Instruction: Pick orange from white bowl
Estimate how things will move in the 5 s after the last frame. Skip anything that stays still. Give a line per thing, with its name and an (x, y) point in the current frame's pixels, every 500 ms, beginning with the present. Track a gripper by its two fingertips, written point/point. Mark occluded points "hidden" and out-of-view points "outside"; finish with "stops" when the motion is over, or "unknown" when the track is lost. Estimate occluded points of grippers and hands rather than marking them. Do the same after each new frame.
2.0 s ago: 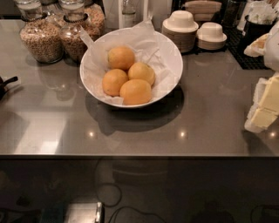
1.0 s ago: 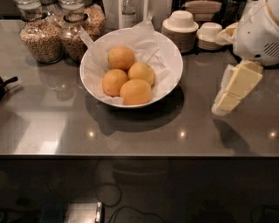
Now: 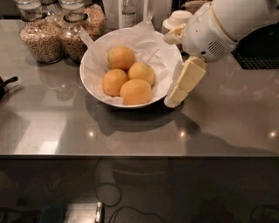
robot gripper: (169, 104)/(166, 39) (154, 102)/(150, 37) (146, 101)/(142, 34) (140, 94)/(143, 34) (132, 79)/(140, 28) (126, 68)/(135, 18) (126, 67)/(134, 20) (124, 63)/(131, 27) (122, 62)/(127, 34) (121, 64)/(127, 38) (120, 65)/(126, 41)

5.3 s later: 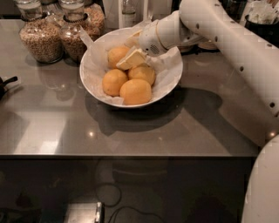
orange: (121, 58) (121, 58) (122, 57) (123, 56) (125, 55) (128, 53) (140, 39) (146, 18) (146, 13) (143, 21) (138, 31)
robot gripper: (119, 66)/(126, 44) (119, 66)/(126, 42) (120, 66)/(126, 42) (122, 66)/(127, 42) (124, 64)/(130, 40) (126, 62)/(133, 38) (136, 49)/(143, 24) (143, 29)/(148, 6) (145, 28)/(145, 0) (146, 42)/(141, 0) (142, 56)/(134, 2)

